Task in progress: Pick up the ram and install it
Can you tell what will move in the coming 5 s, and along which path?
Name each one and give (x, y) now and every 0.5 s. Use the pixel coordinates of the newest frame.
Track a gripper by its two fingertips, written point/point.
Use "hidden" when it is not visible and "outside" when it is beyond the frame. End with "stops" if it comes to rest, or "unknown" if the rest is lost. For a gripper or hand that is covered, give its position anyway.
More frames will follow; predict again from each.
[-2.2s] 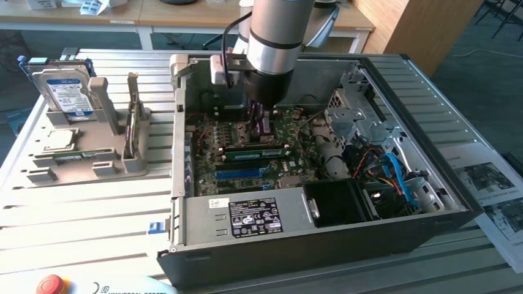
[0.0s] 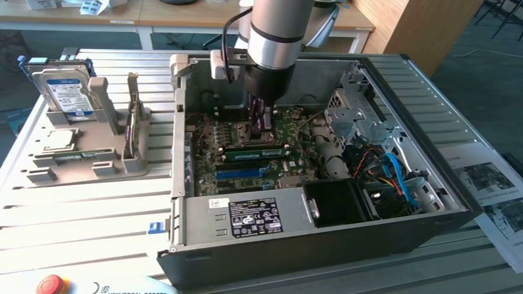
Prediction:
gripper: (253, 138)/(253, 138) (253, 136)/(253, 137) (253, 134)/(253, 134) (254, 132)/(254, 132) (254, 130)/(254, 130) stops

